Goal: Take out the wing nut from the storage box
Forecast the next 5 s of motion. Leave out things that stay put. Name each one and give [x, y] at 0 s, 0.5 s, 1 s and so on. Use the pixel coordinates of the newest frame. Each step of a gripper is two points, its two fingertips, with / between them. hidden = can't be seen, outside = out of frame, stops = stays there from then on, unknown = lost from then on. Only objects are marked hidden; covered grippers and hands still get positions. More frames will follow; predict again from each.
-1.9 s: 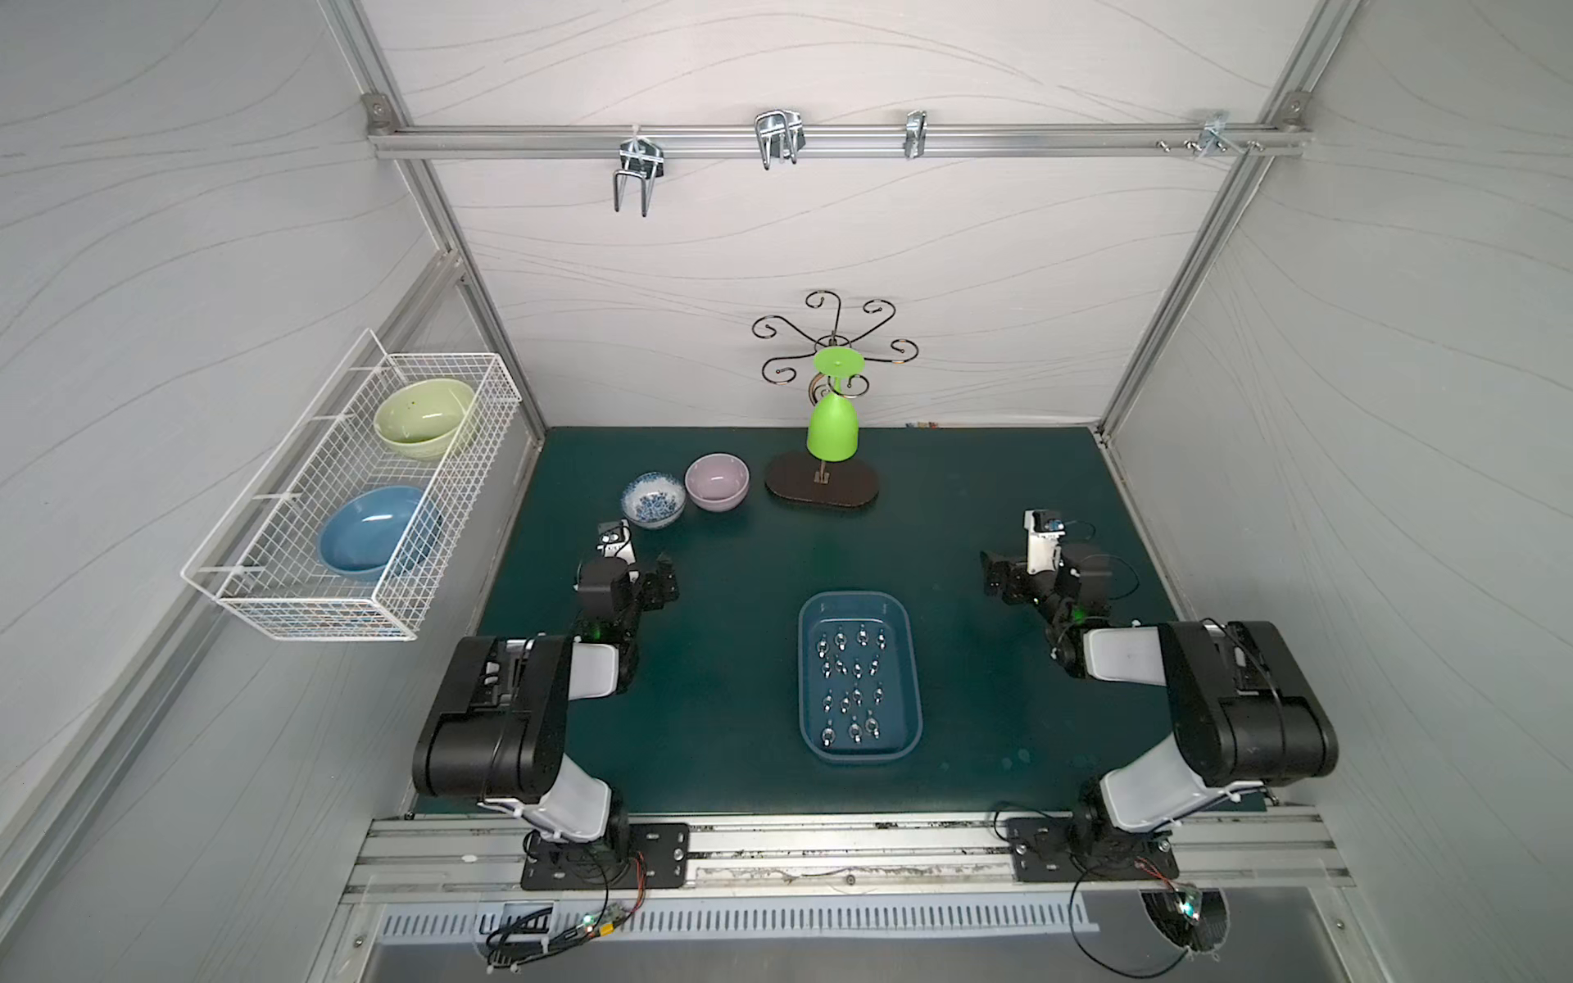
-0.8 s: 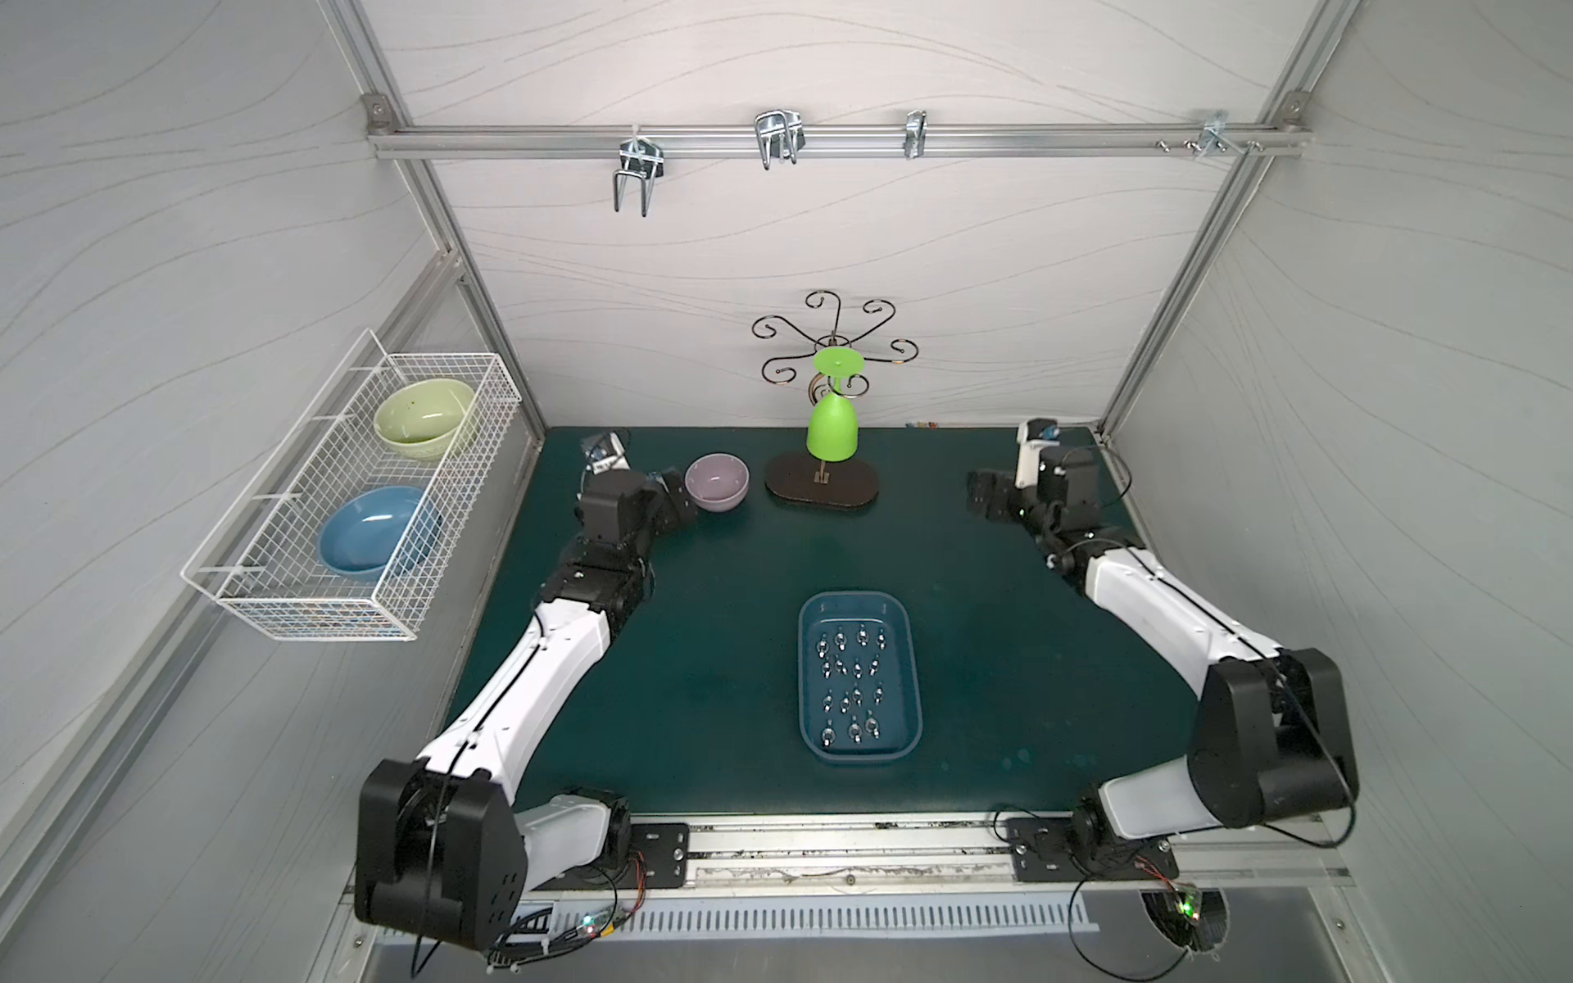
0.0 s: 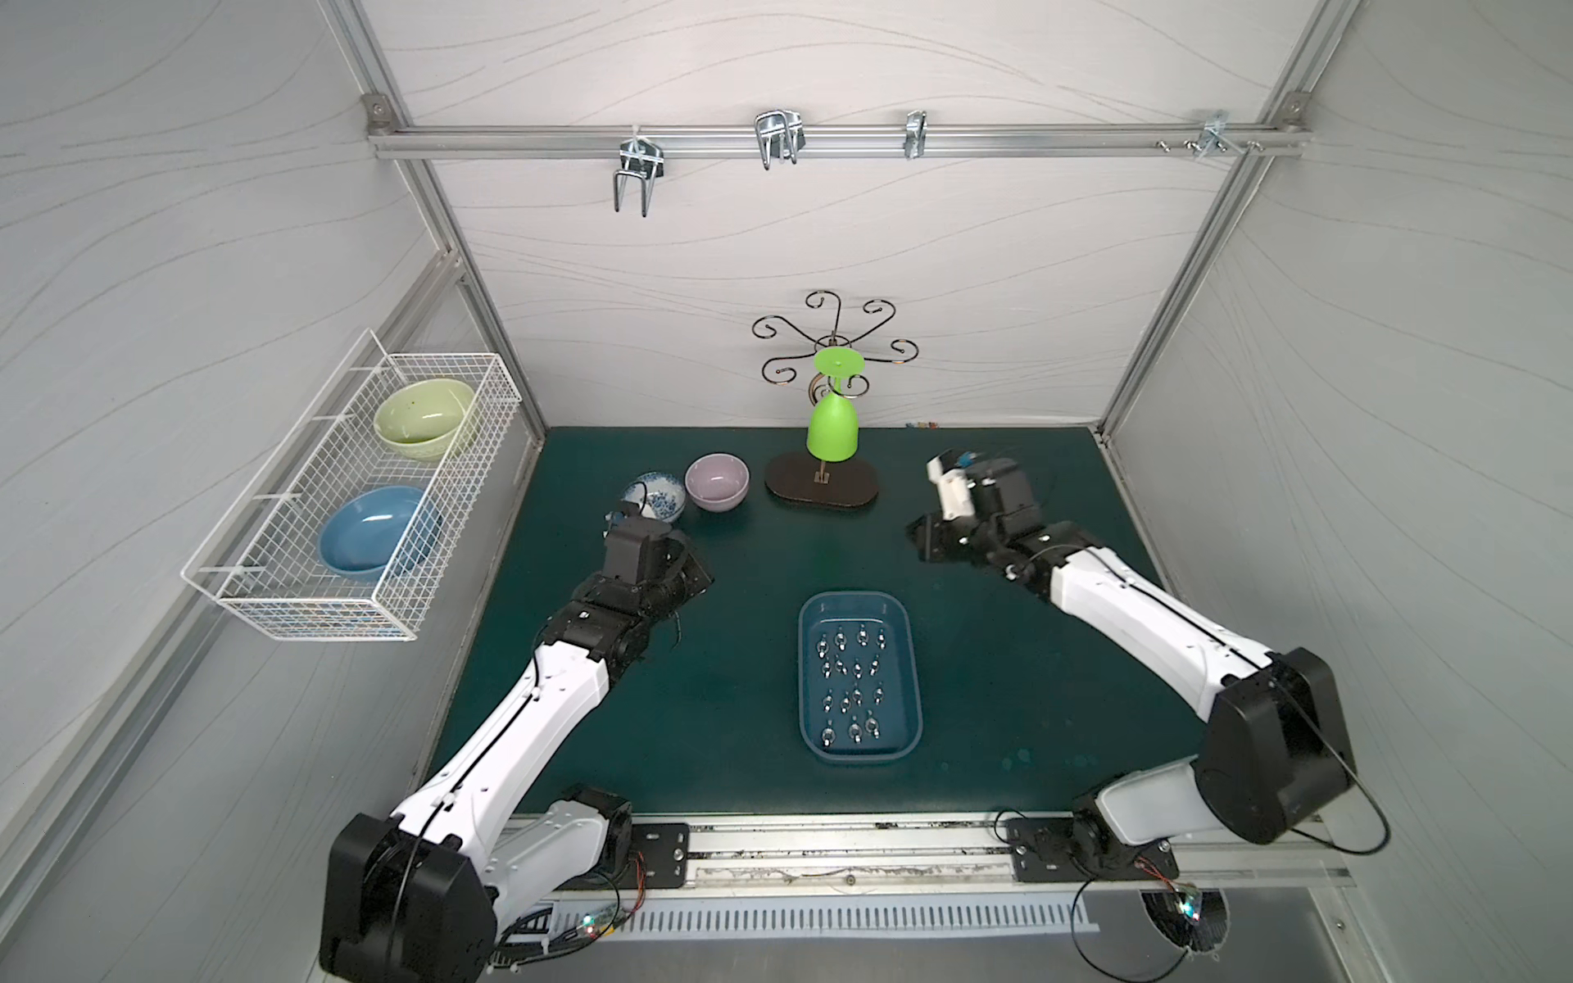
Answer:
left gripper: [713, 585]/[703, 565] [748, 622]/[744, 602] [766, 628]/[762, 608] [771, 627]/[766, 607] [774, 627]/[769, 607] [774, 627]/[769, 607] [776, 627]/[771, 607] [802, 619]/[797, 600] [854, 622]/[850, 603] [913, 630]/[910, 610] [919, 628]/[916, 608]
right gripper: [919, 555]/[914, 528] [880, 637]/[874, 612] [863, 651]/[857, 629] [857, 645]/[854, 625] [855, 644]/[853, 628] [853, 644]/[851, 633] [849, 647]/[847, 638] [862, 634]/[860, 625] [898, 630]/[896, 619] [940, 631]/[938, 619] [943, 630]/[941, 614]

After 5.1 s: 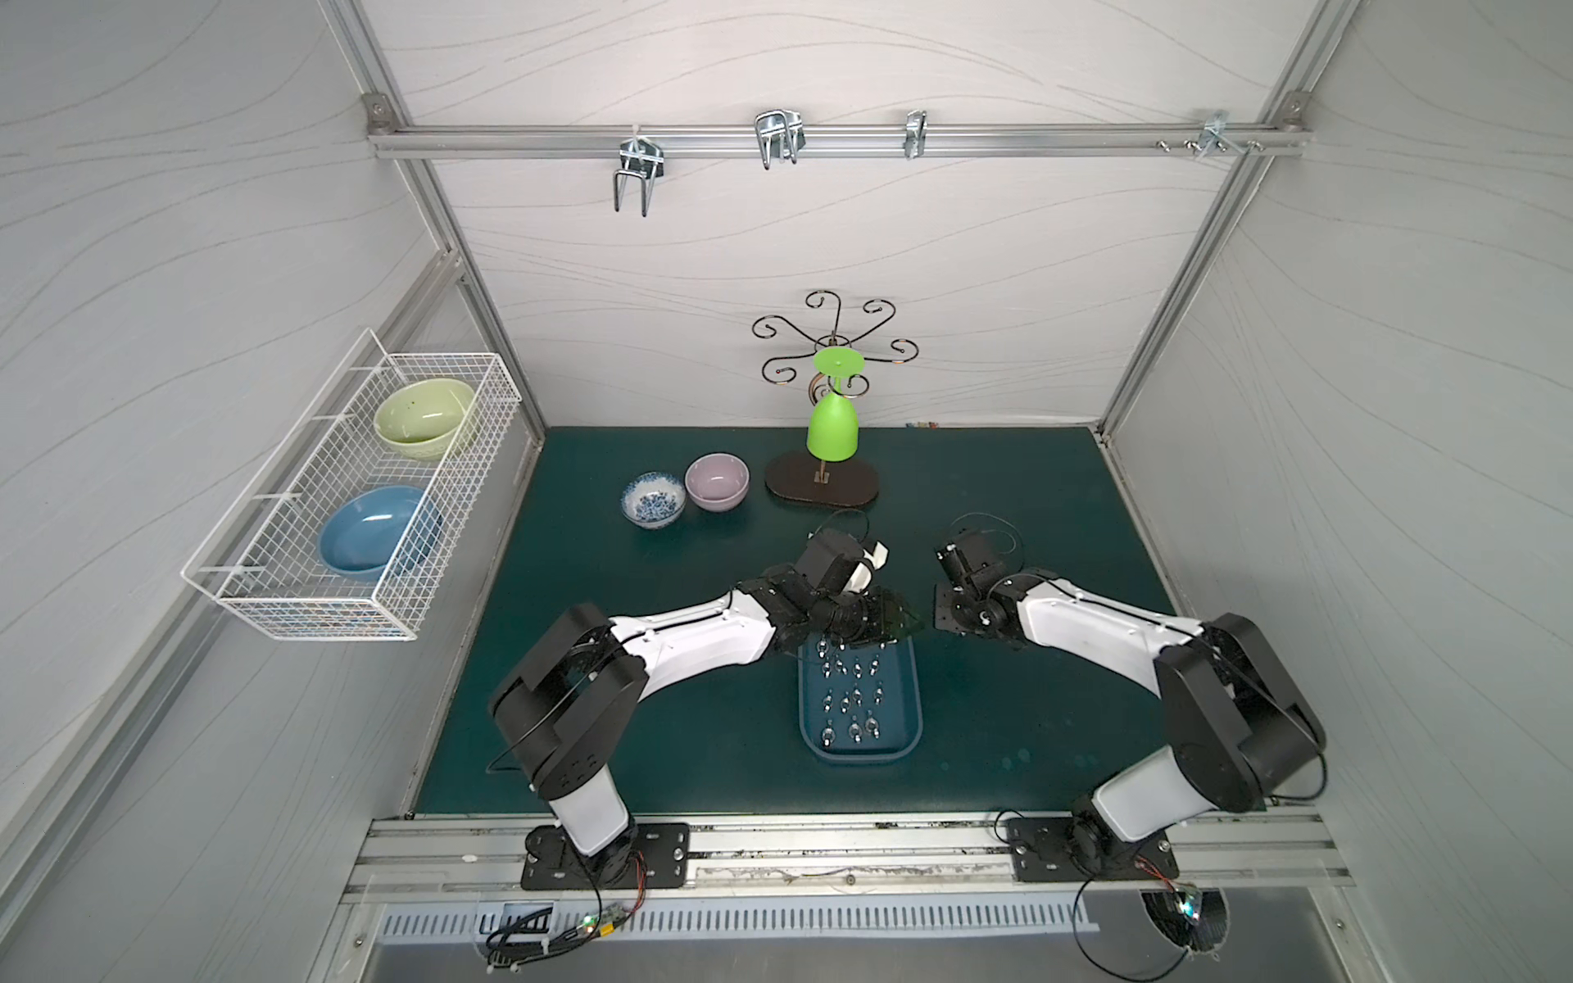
left gripper: [917, 627]/[914, 607] [812, 616]/[807, 596] [793, 633]/[790, 615] [789, 639]/[786, 622] [789, 639]/[787, 622] [796, 638]/[794, 621] [867, 626]/[864, 606] [925, 644]/[922, 625] [935, 649]/[932, 630] [914, 643]/[911, 623] [814, 613]/[809, 594]
right gripper: [941, 629]/[939, 612] [852, 647]/[847, 629] [840, 650]/[836, 633] [833, 649]/[830, 635] [830, 649]/[828, 639] [833, 651]/[831, 641] [939, 613]/[939, 604] [973, 634]/[973, 625] [971, 639]/[968, 627] [953, 639]/[951, 622] [871, 645]/[868, 626]

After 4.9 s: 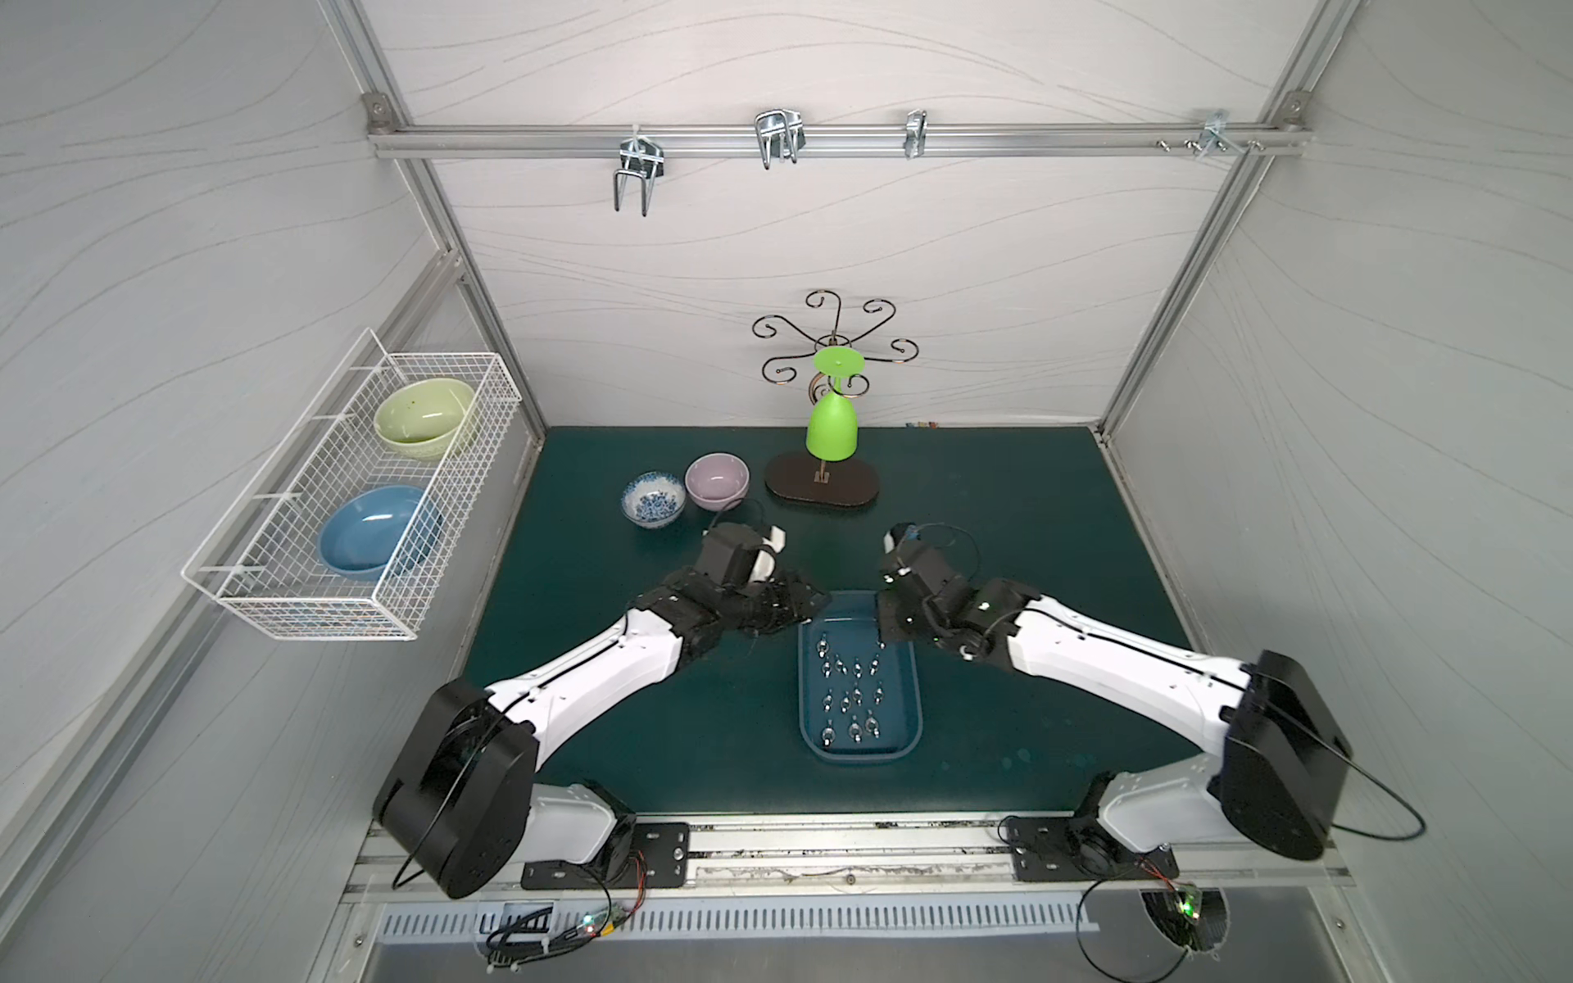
metal wing nut 3: [821, 646] hidden hidden hidden hidden hidden hidden hidden hidden [936, 619] hidden
left gripper: [826, 609]/[821, 590] [767, 627]/[762, 609] [769, 631]/[764, 612] [769, 632]/[764, 612] [771, 632]/[766, 612] [778, 628]/[773, 608] [846, 627]/[843, 607] [886, 633]/[884, 613] [896, 634]/[894, 614] [877, 632]/[874, 613] [801, 626]/[797, 606]
right gripper: [882, 641]/[880, 622] [826, 659]/[821, 641] [813, 659]/[811, 641] [811, 657]/[809, 643] [811, 656]/[809, 646] [821, 656]/[819, 646] [894, 621]/[892, 611] [922, 620]/[919, 610] [922, 624]/[922, 614] [906, 636]/[905, 618] [849, 669]/[845, 650]

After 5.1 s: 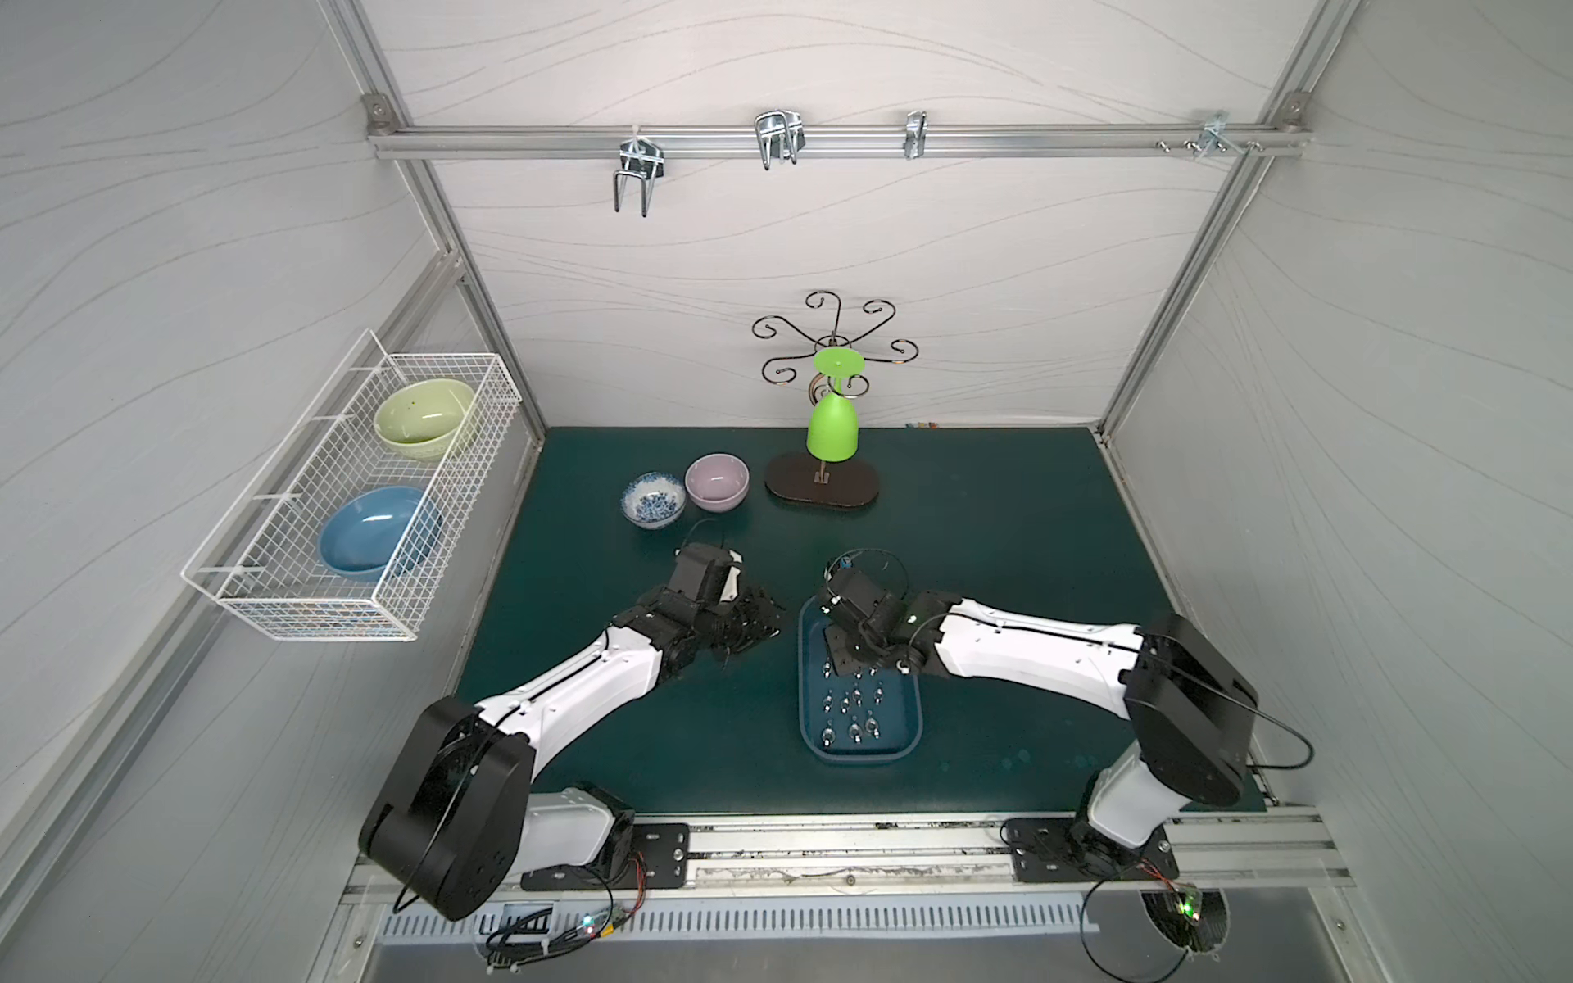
left gripper: [786, 624]/[782, 605] [783, 629]/[779, 609] [779, 634]/[776, 614] [777, 636]/[774, 617] [778, 636]/[776, 617] [801, 627]/[796, 607] [898, 624]/[896, 605] [917, 624]/[914, 605] [906, 621]/[903, 601] [849, 617]/[846, 597] [758, 636]/[753, 617]
right gripper: [838, 676]/[833, 656] [834, 677]/[829, 659] [831, 678]/[826, 662] [828, 678]/[823, 666] [830, 675]/[825, 665] [847, 648]/[845, 638] [943, 595]/[943, 586] [939, 605]/[939, 594] [927, 605]/[927, 589] [883, 622]/[882, 603] [826, 681]/[821, 664]

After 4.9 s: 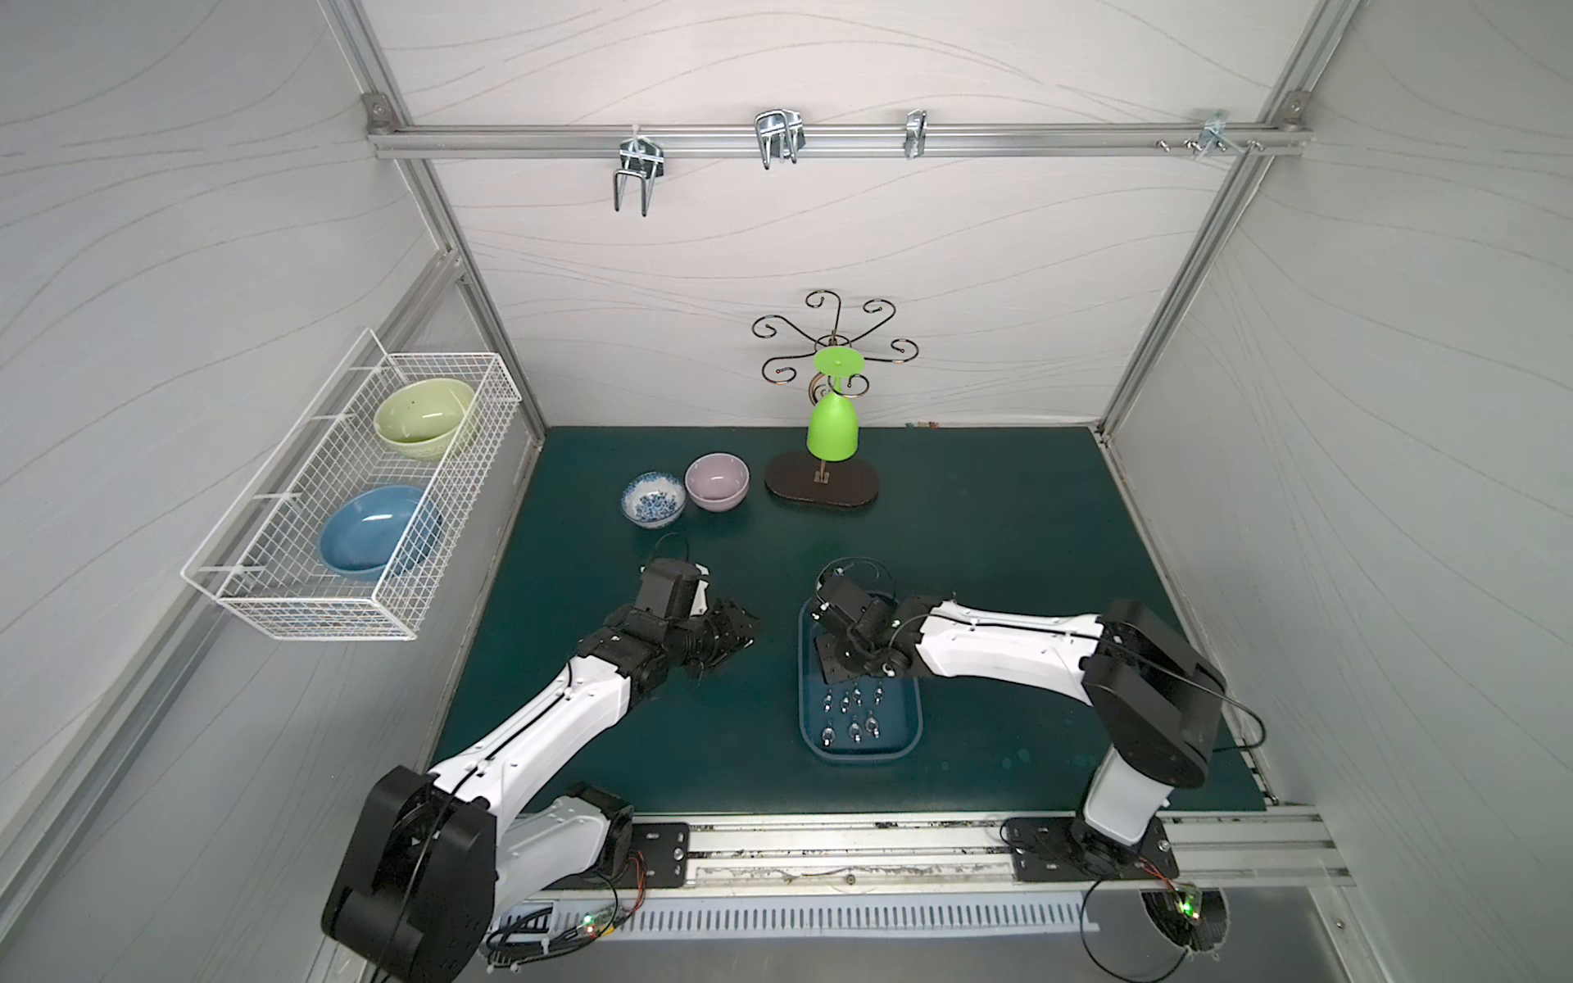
left gripper: [757, 636]/[752, 617] [759, 636]/[755, 617] [762, 636]/[757, 617] [764, 636]/[759, 617] [766, 636]/[761, 617] [791, 626]/[786, 607] [856, 632]/[851, 612] [904, 645]/[899, 625] [914, 650]/[911, 631] [855, 628]/[851, 609] [818, 621]/[814, 602]
right gripper: [828, 681]/[823, 664] [816, 681]/[814, 664] [813, 679]/[811, 665] [811, 678]/[809, 667] [813, 679]/[811, 670] [847, 660]/[844, 650] [927, 642]/[925, 632] [946, 665]/[944, 656] [944, 673]/[942, 659] [898, 672]/[894, 654] [868, 673]/[863, 656]

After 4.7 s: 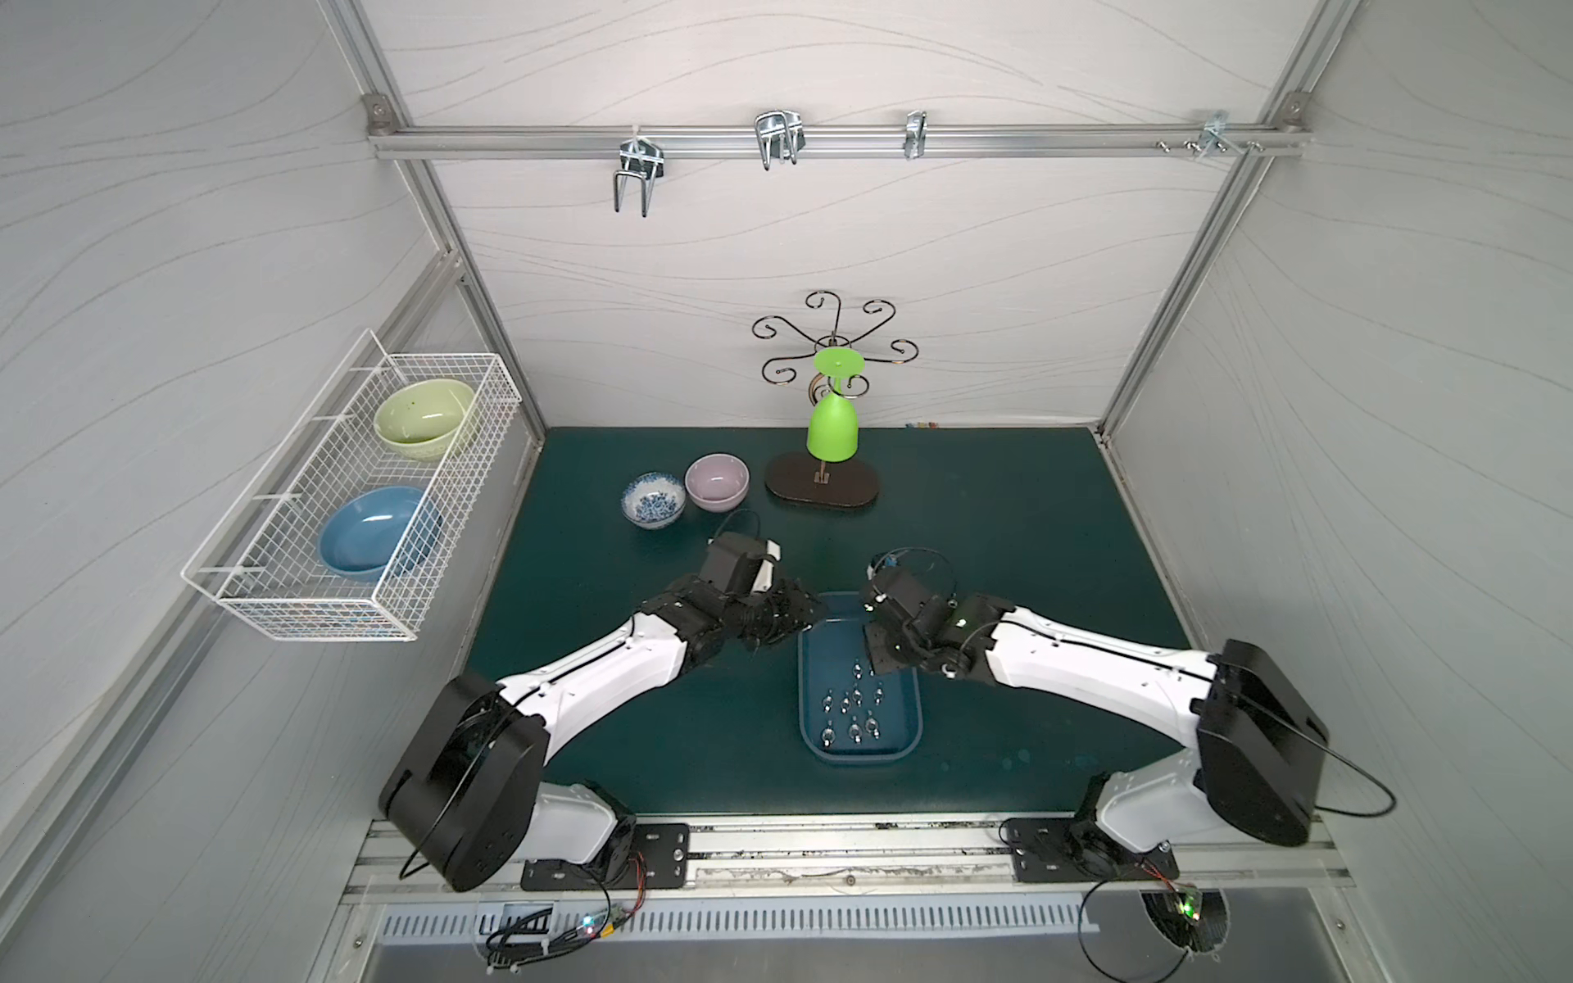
metal wing nut 6: [858, 668] hidden hidden hidden hidden hidden hidden hidden [978, 607] stops
left gripper: [826, 617]/[821, 597] [814, 624]/[809, 605] [801, 632]/[796, 612] [789, 639]/[784, 619] [826, 609]/[821, 590] [904, 607]/[900, 587] [919, 617]/[917, 597] [909, 620]/[906, 600] [851, 629]/[846, 609] [786, 636]/[781, 617] [785, 636]/[780, 617]
right gripper: [875, 671]/[870, 651] [864, 675]/[859, 659] [852, 679]/[847, 666] [841, 683]/[836, 673] [880, 624]/[877, 614] [959, 587]/[959, 578] [961, 607]/[961, 597] [954, 607]/[953, 590] [905, 643]/[902, 625] [848, 707]/[842, 690] [846, 710]/[841, 695]

